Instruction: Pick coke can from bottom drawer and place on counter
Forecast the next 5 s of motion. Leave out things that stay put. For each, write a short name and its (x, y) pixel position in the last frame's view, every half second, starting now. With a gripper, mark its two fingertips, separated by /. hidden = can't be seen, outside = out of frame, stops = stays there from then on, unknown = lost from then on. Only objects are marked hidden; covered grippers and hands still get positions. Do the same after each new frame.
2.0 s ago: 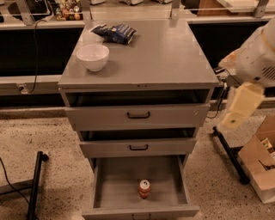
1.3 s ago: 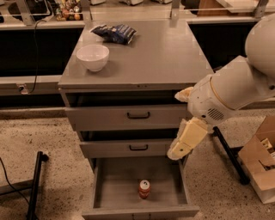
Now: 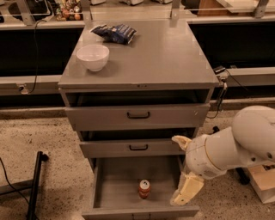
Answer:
robot gripper: (173, 138)/(174, 204) (166, 141)/(168, 205) (158, 150)/(157, 204) (154, 152)/(151, 202) (148, 155)/(147, 202) (143, 157)/(141, 199) (141, 166)/(139, 204) (140, 174)/(138, 209) (142, 174)/(138, 207) (145, 174)/(138, 204) (145, 175)/(138, 201)

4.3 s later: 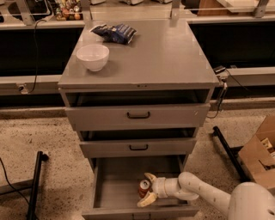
red coke can: (144, 189) (144, 189) (144, 189) (144, 190) (145, 186) (153, 177) (157, 167) (158, 166) (161, 161) (161, 150) (161, 137)
robot gripper: (145, 174)/(138, 205) (145, 175)/(138, 202) (146, 176)/(137, 199) (145, 180)/(138, 195) (146, 176)/(140, 188) (154, 166)/(150, 179) (157, 156)/(153, 170) (158, 154)/(154, 169) (159, 149)/(156, 165) (158, 139)/(157, 158) (156, 125)/(156, 146)

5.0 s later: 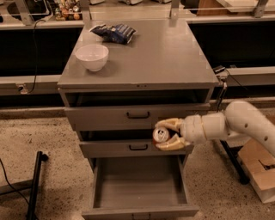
red coke can: (161, 137) (159, 116) (158, 95) (158, 91) (160, 73) (161, 58) (161, 52) (160, 53) (161, 55) (158, 58) (158, 60)
robot gripper: (156, 125)/(156, 146) (154, 102)/(154, 123) (153, 79)/(152, 100) (153, 75)/(152, 96) (156, 56)/(154, 76) (159, 41)/(155, 58) (161, 37)/(154, 48) (160, 37)/(152, 47) (160, 39)/(152, 49) (160, 39)/(149, 51) (166, 35)/(150, 53)

